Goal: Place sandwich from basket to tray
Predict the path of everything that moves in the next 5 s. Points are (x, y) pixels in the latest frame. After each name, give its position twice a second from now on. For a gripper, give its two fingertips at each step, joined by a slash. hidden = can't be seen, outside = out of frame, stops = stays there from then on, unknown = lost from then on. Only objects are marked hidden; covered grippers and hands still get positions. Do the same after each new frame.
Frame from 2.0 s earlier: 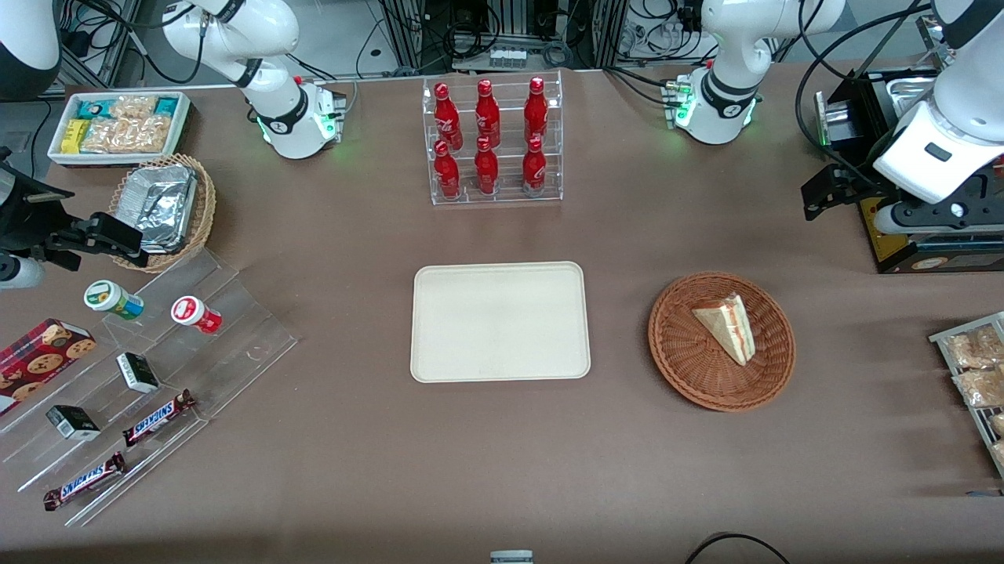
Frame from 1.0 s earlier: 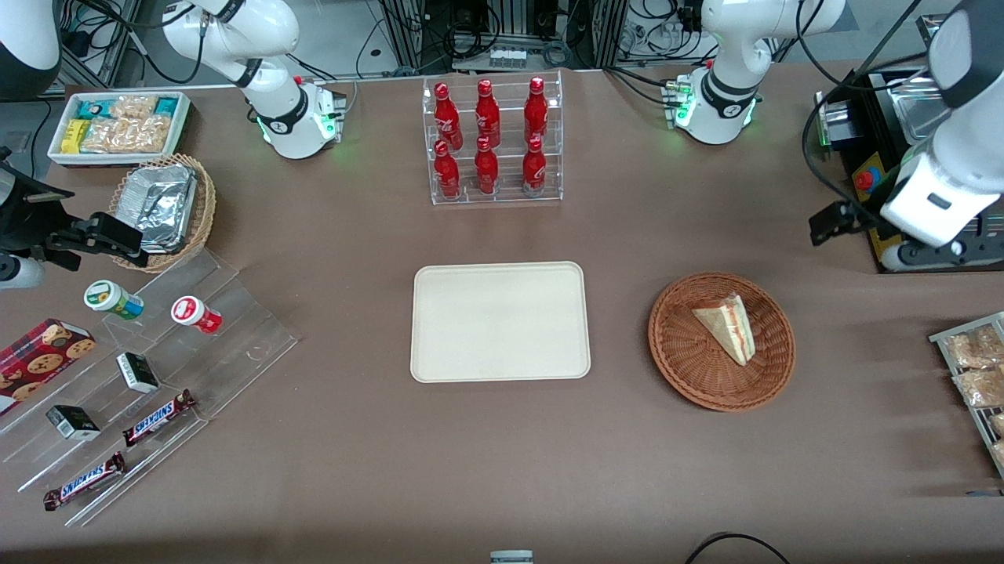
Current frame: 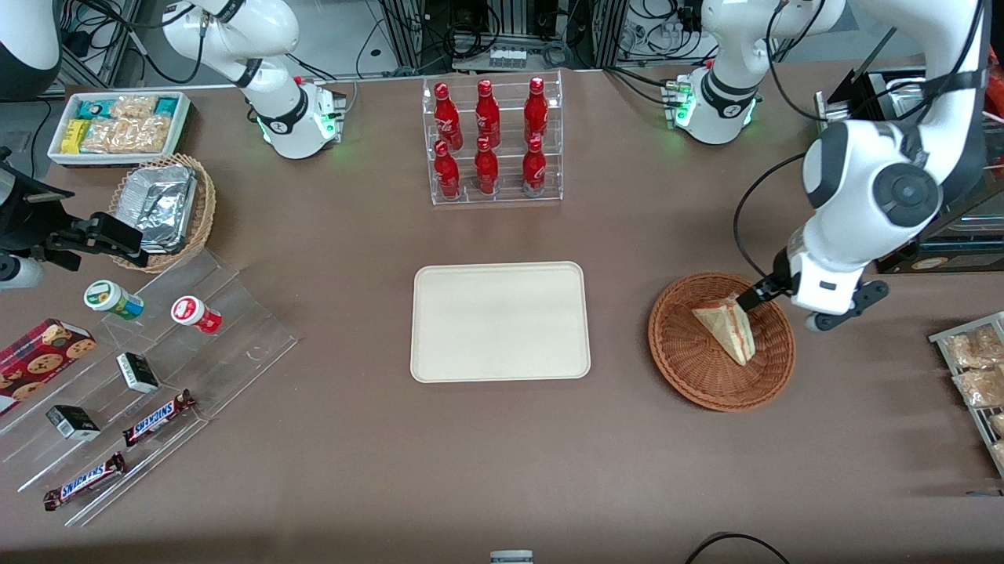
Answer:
triangular sandwich: (726, 327) (726, 327) (726, 327) (726, 327) (733, 326) (736, 324) (706, 323) (649, 323) (585, 323) (548, 323) (533, 326)
gripper: (745, 305)/(785, 281) (726, 320)/(763, 297) (715, 324)/(749, 302) (714, 316)/(739, 300) (722, 312)/(732, 305) (748, 298)/(755, 295) (721, 286)/(729, 286) (657, 289)/(664, 290) (583, 297)/(591, 297) (551, 297)/(558, 297) (535, 304)/(542, 304)

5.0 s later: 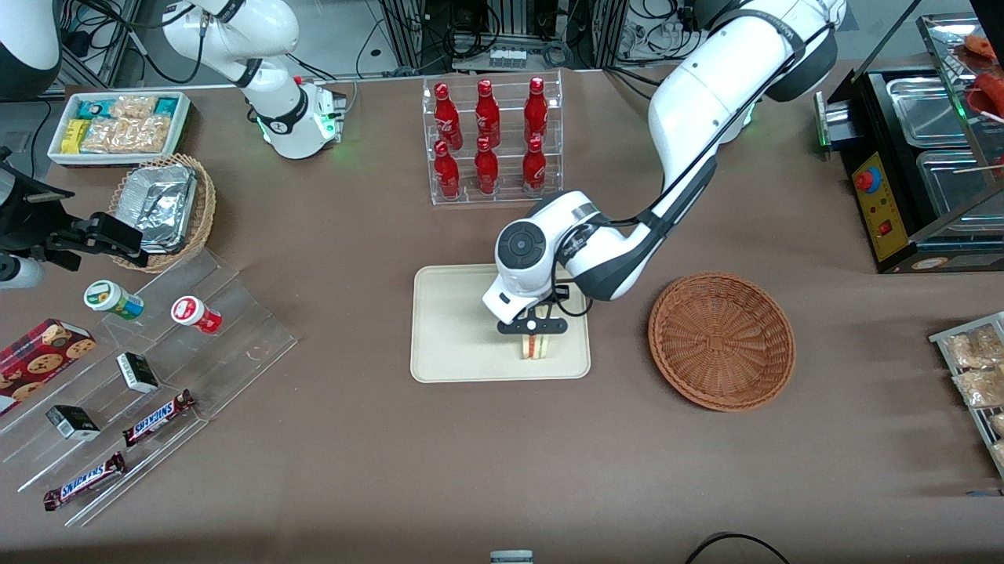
gripper: (536, 304)/(543, 304) (534, 306)/(542, 306) (520, 307)/(555, 306) (513, 324)/(556, 320) (534, 334)/(581, 327) (604, 341)/(658, 327) (703, 317)/(763, 301) (746, 314)/(807, 295) (797, 279)/(859, 262) (837, 215)/(908, 209) (842, 201)/(911, 196)

